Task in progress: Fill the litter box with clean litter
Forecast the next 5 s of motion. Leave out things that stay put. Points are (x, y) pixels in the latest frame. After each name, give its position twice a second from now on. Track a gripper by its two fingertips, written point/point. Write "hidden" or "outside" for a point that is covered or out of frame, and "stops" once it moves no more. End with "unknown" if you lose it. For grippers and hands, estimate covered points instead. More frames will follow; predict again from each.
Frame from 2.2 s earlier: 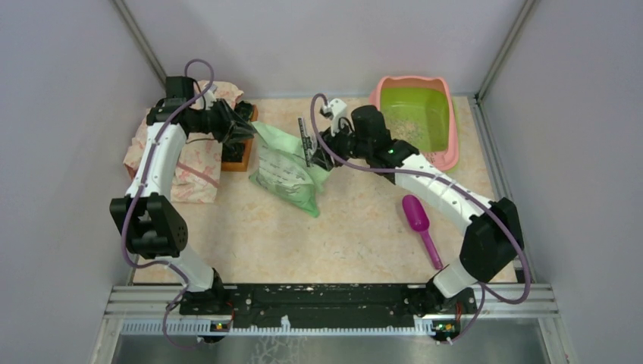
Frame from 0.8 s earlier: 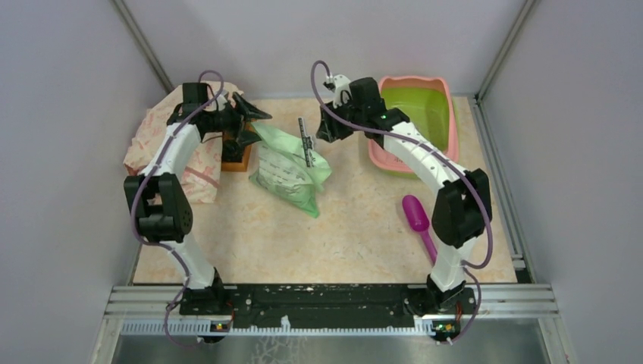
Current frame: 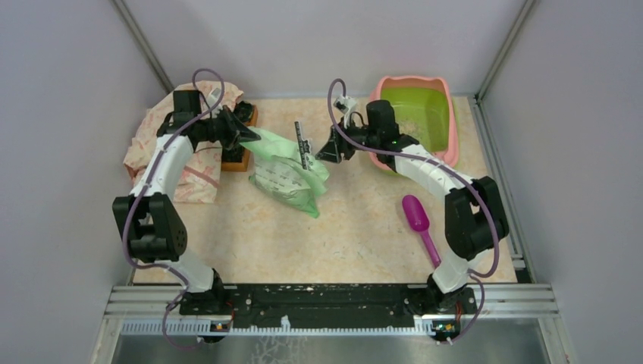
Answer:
green litter bag: (287, 170) (284, 172) (283, 172) (280, 172) (276, 172) (279, 173) (283, 174) (278, 174) (279, 179) (277, 191) (276, 195)
black and white bag clip: (302, 145) (296, 148) (293, 150) (290, 155) (286, 160) (286, 156) (287, 151) (285, 156) (290, 163) (287, 177) (285, 178)
robot's left gripper: (259, 137)/(259, 137) (253, 148)/(253, 148) (248, 148)/(248, 148) (246, 150)/(246, 150) (230, 147)/(237, 125) (230, 123)/(245, 118) (228, 135)/(244, 139) (218, 130)/(236, 122) (235, 142)/(243, 120) (246, 167)/(248, 142) (243, 175)/(246, 147)
robot's right gripper: (316, 156)/(323, 150) (307, 172)/(313, 165) (310, 168)/(310, 168) (306, 177)/(306, 177) (308, 178)/(308, 177) (306, 179)/(307, 179) (308, 161)/(308, 160) (310, 169)/(310, 169) (310, 182)/(311, 181) (308, 196)/(308, 196) (308, 196)/(308, 195)

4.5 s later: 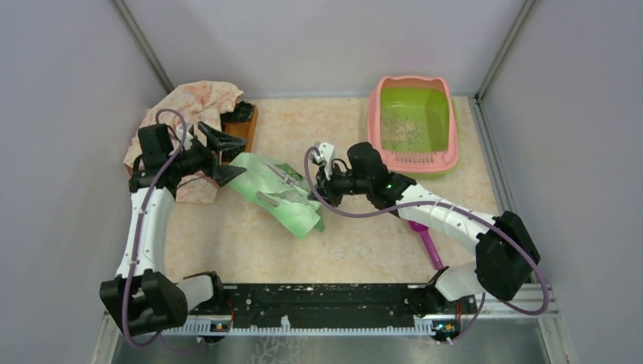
black and white bag clip: (286, 178) (285, 178) (288, 178) (288, 178) (288, 180) (285, 184) (284, 183) (282, 181) (280, 181) (276, 181) (273, 182)
robot's left gripper: (245, 167)/(247, 141) (242, 175)/(245, 147) (218, 161)/(222, 134) (209, 153)/(213, 128) (222, 179)/(231, 151) (244, 188)/(258, 160) (263, 193)/(276, 170) (274, 178)/(275, 178) (272, 175)/(272, 175) (268, 179)/(268, 179) (267, 179)/(267, 179)
robot's right gripper: (308, 196)/(308, 196) (308, 196)/(308, 195) (310, 197)/(311, 196) (311, 197)/(311, 196) (311, 198)/(312, 198) (309, 201)/(309, 200) (309, 199)/(310, 199) (308, 197)/(309, 197) (309, 201)/(313, 193) (293, 194)/(298, 183) (279, 201)/(285, 186)

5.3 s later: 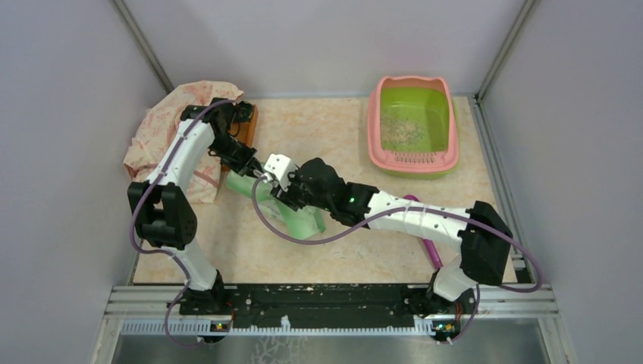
green litter bag: (277, 198) (277, 198) (276, 199) (276, 195) (274, 191) (270, 188) stops
robot's left gripper: (267, 179)/(267, 179) (266, 179)/(266, 179) (265, 180)/(265, 180) (264, 177)/(264, 177) (262, 175)/(262, 175) (258, 171)/(258, 171) stops

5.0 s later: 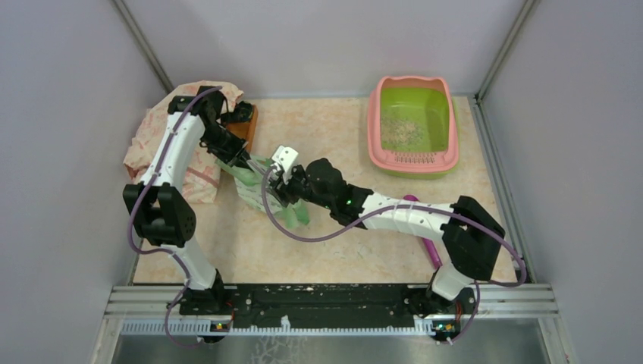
robot's right gripper: (266, 188)/(275, 174) (266, 178)/(271, 171) (262, 177)/(266, 172) (265, 176)/(269, 170) (268, 176)/(271, 171) (270, 177)/(274, 172) (270, 178)/(273, 172) (269, 178)/(272, 172) (290, 200)/(297, 188) (288, 188)/(291, 184) (286, 191)/(286, 191)

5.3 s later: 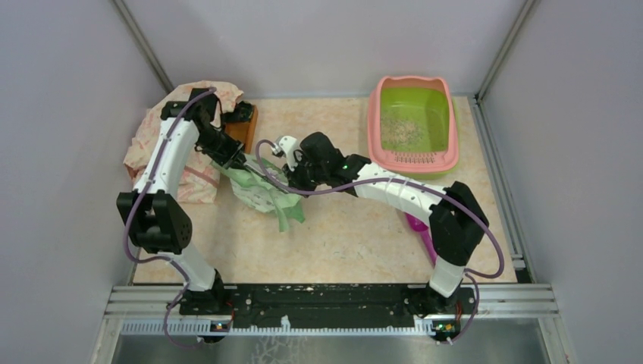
green litter bag: (261, 188) (266, 188) (270, 187) (272, 188) (270, 189) (269, 189) (269, 188) (270, 185) (272, 181) (272, 180) (268, 185)
black and white bag clip: (263, 176) (271, 174) (279, 173) (280, 175) (278, 176) (277, 176) (277, 175) (278, 172) stops
robot's left gripper: (251, 170)/(251, 170) (267, 174)/(267, 174) (253, 170)/(255, 167) (241, 171)/(245, 167) (240, 171)/(243, 167) (240, 169)/(243, 165) (240, 168)/(243, 165) (240, 168)/(243, 165) (239, 167)/(242, 164) (231, 166)/(244, 150) (229, 169)/(242, 152)
robot's right gripper: (290, 189)/(290, 188) (306, 182)/(306, 181) (307, 177)/(307, 176) (304, 178)/(307, 174) (286, 171)/(291, 158) (280, 181)/(283, 166) (278, 178)/(279, 171) (278, 175)/(280, 169) (284, 171)/(285, 166) (283, 172)/(285, 167) (281, 176)/(282, 170)

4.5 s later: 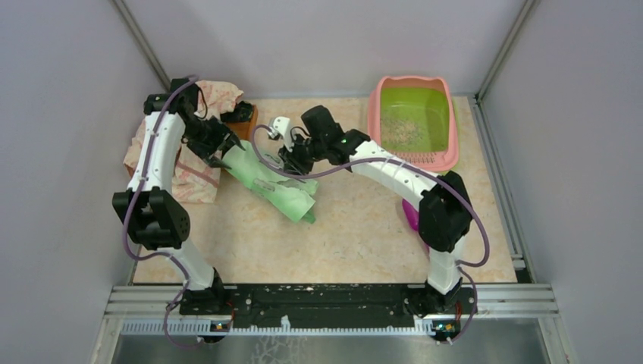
green litter bag: (272, 180) (268, 185) (266, 187) (266, 186) (265, 189) (265, 190) (268, 192) (269, 195) (264, 193) stops
black and white bag clip: (281, 167) (279, 171) (278, 173) (278, 173) (278, 175) (277, 176) (277, 178) (273, 180) (267, 178) stops
robot's left gripper: (231, 167)/(244, 150) (229, 169)/(242, 153) (228, 171)/(241, 155) (236, 168)/(247, 151) (240, 167)/(251, 150) (237, 173)/(249, 157) (243, 174)/(249, 167) (244, 172)/(244, 172) (240, 168)/(240, 168) stops
robot's right gripper: (283, 173)/(285, 167) (281, 177)/(282, 171) (278, 181)/(279, 175) (279, 181)/(281, 175) (277, 182)/(279, 176) (277, 183)/(278, 177) (277, 184)/(278, 177) (279, 184)/(281, 178) (278, 182)/(280, 176) (287, 203)/(292, 190) (275, 185)/(282, 170)

